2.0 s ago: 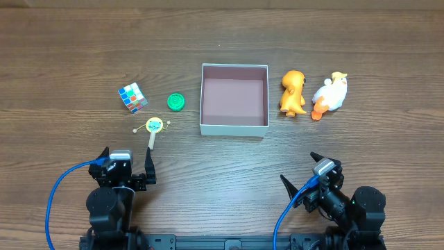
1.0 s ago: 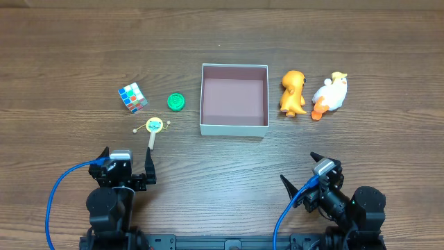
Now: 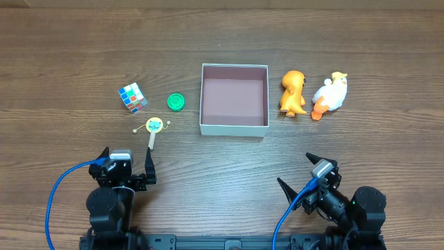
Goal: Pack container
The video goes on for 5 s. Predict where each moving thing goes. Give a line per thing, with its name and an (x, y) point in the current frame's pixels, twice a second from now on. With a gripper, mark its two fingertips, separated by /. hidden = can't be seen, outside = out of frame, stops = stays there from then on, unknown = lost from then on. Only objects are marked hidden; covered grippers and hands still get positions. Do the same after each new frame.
orange toy dinosaur: (293, 93) (293, 93) (293, 93) (293, 93) (293, 93) (293, 93) (290, 84) (269, 71) (215, 96) (217, 104) (217, 104)
robot's left gripper: (110, 148)/(148, 149) (124, 146)/(161, 150) (126, 140)/(164, 146) (122, 100)/(158, 97) (128, 108)/(161, 103) stops
robot's right gripper: (278, 179)/(305, 155) (277, 174)/(302, 151) (290, 150)/(315, 142) (295, 104)/(325, 107) (287, 85)/(316, 92) (279, 91)/(302, 97) (290, 100)/(294, 102) (252, 80)/(255, 80) (212, 98)/(217, 98) (209, 100)/(225, 101) (312, 71)/(336, 80)

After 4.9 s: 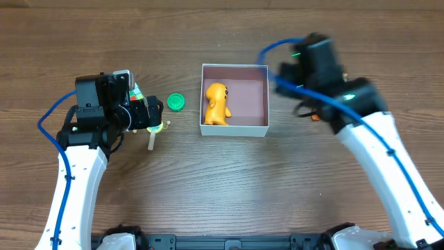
white plush duck: (330, 95) (330, 95) (329, 99) (270, 89) (252, 88) (250, 91) stops
robot's left gripper: (128, 109)/(161, 104) (128, 109)/(161, 104) (128, 109)/(161, 104) (128, 109)/(161, 104) (128, 109)/(161, 104) (128, 109)/(161, 104) (128, 109)/(161, 104) (124, 114)/(155, 102) (109, 99)/(135, 81) (117, 107)/(143, 89) (123, 103)/(139, 95)
robot's right gripper: (286, 74)/(310, 80) (321, 79)/(348, 95) (326, 96)/(332, 99) (257, 91)/(264, 88) (243, 87)/(249, 84) (242, 93)/(267, 85) (256, 94)/(292, 91) (305, 82)/(334, 99) (374, 91)/(393, 122) stops

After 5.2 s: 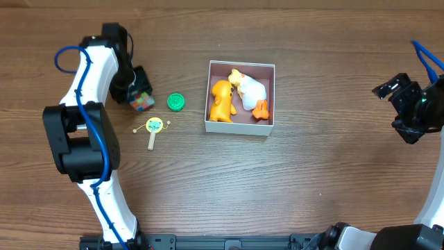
multicolored puzzle cube: (140, 98) hidden hidden (252, 115) stops
round green toy: (176, 102) (176, 102) (176, 102) (176, 102) (176, 102) (176, 102) (176, 102) (176, 102) (182, 92) (193, 74) (229, 110)
robot's left gripper: (130, 100)/(146, 92) (232, 75)/(252, 78) (237, 109)/(254, 110) (237, 111)/(261, 112) (188, 66)/(225, 70) (148, 103)/(180, 104) (160, 100)/(189, 101) (163, 104)/(184, 105) (164, 104)/(178, 104) (192, 71)/(209, 74) (216, 108)/(232, 114)

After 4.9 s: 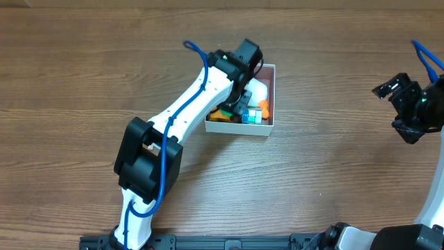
round green toy: (228, 109) (232, 114) (235, 116) stops
yellow rattle drum with wooden handle: hidden hidden (153, 130) (153, 130) (153, 130) (155, 130) (180, 122) (206, 114) (233, 105) stops
robot's left gripper: (217, 106)/(232, 111) (211, 111)/(231, 119) (138, 104)/(166, 104) (134, 132)/(158, 129) (140, 148)/(160, 144) (150, 144)/(153, 144) (187, 74)/(189, 74) (220, 104)/(226, 109) (190, 69)/(213, 77) (71, 85)/(119, 69) (71, 86)/(119, 69)
robot's right gripper: (374, 91)/(392, 122) (374, 91)/(392, 122) (374, 91)/(392, 122) (374, 91)/(392, 122) (374, 91)/(392, 122) (374, 91)/(392, 122) (374, 91)/(392, 122) (374, 91)/(392, 122) (374, 91)/(392, 122) (374, 91)/(392, 122) (320, 90)/(349, 110)

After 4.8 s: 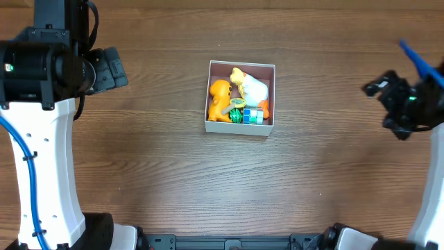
robot's left gripper: (71, 86)/(119, 69) (71, 86)/(119, 69) (71, 86)/(119, 69) (71, 86)/(119, 69) (71, 86)/(119, 69) (71, 86)/(119, 69) (71, 86)/(119, 69) (75, 81)/(119, 63) (86, 132)/(125, 116) (95, 151)/(130, 137) (98, 154)/(132, 141)
robot's right gripper: (357, 88)/(380, 115) (319, 98)/(352, 109) (301, 136)/(337, 127) (294, 154)/(327, 145) stops

